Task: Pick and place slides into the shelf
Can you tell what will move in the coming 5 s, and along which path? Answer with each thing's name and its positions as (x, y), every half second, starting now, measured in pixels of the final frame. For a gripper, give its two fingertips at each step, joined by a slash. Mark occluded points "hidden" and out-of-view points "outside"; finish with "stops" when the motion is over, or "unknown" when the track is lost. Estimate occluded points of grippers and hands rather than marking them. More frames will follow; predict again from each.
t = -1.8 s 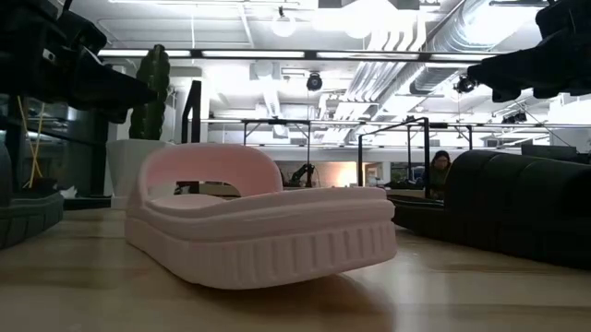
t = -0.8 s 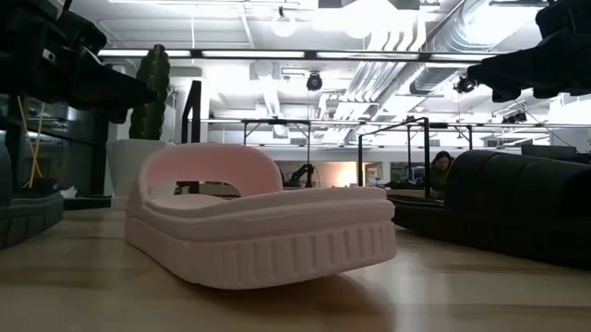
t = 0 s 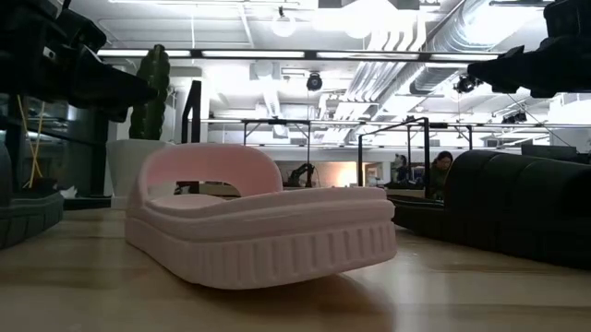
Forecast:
robot's left gripper: (157, 93)/(150, 86) (157, 89)/(150, 78) (156, 91)/(148, 78) (159, 83)/(153, 71) (159, 46)/(153, 31) (160, 7)/outside outside (160, 0)/outside (159, 10)/outside (156, 5)/outside (156, 12)/outside
robot's right gripper: (478, 70)/(467, 72) (483, 64)/(470, 71) (483, 59)/(470, 67) (484, 49)/(470, 59) outside outside outside outside outside outside outside

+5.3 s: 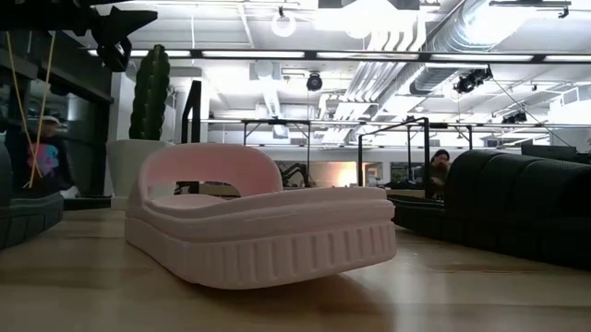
black slide sandal: (519, 208) (519, 208) (519, 208) (519, 208) (518, 208) (515, 209) (511, 211) (509, 207) (498, 178) (474, 118) (433, 62)
robot's right gripper: outside outside outside outside outside/(574, 147) (542, 198)/(515, 155) (536, 184)/(524, 166) (529, 175)/(529, 174) (500, 133)/(500, 132) (472, 63)/(472, 63) (447, 3)/(447, 3)

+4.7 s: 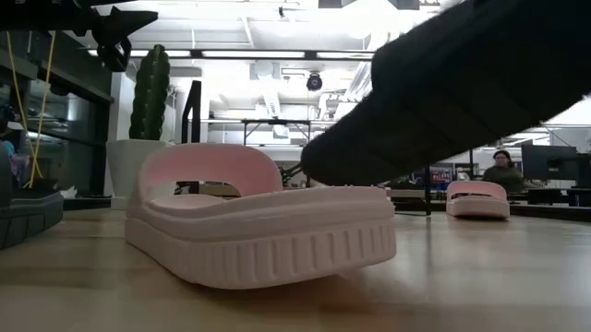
black slide sandal: (454, 90) (417, 46) (388, 25) (369, 10) (365, 4) (376, 7) (384, 12) (387, 13) (373, 22) (354, 31) (330, 34)
robot's right gripper: (461, 38)/(461, 37) outside outside outside outside outside outside outside outside (363, 9)/(363, 9) (345, 21)/(345, 21)

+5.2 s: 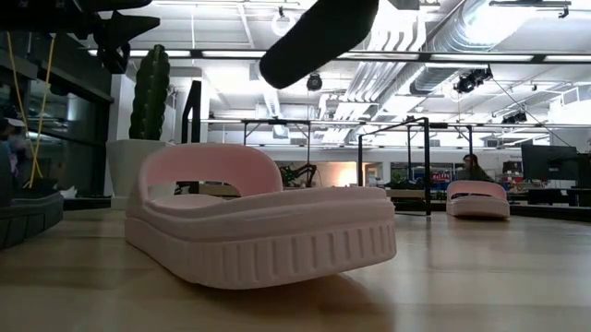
black slide sandal: (321, 35) (325, 80) (348, 107) (366, 119) (373, 129) (376, 142) (377, 151) (379, 158) (385, 165) (388, 170) (390, 175)
robot's right gripper: (339, 19)/(339, 19) (338, 69)/(338, 69) (362, 97)/(362, 97) (374, 96)/(374, 96) (376, 116)/(376, 116) (378, 126)/(378, 126) (378, 132)/(378, 132) (378, 139)/(378, 139) (386, 150)/(386, 150) (392, 163)/(391, 163) (392, 165)/(392, 164)

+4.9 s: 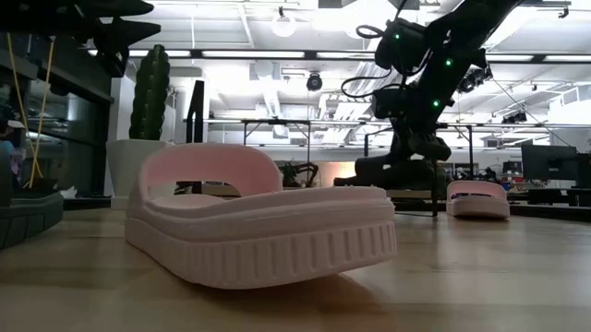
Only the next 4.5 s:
robot's left gripper: (160, 27)/(154, 11) (160, 27)/(154, 11) (160, 27)/(154, 11) (160, 27)/(154, 11) (160, 27)/(154, 11) (159, 25)/(152, 9) (143, 6)/outside (125, 21)/outside (104, 55)/(85, 30) (71, 76)/(49, 47)
robot's right gripper: (392, 165)/(391, 164) (396, 168)/(395, 166) (398, 171)/(396, 164) (402, 168)/(399, 161) (403, 164)/(400, 156) (359, 104)/(359, 104) (352, 27)/(350, 41) outside outside/(350, 2) outside/(350, 2)

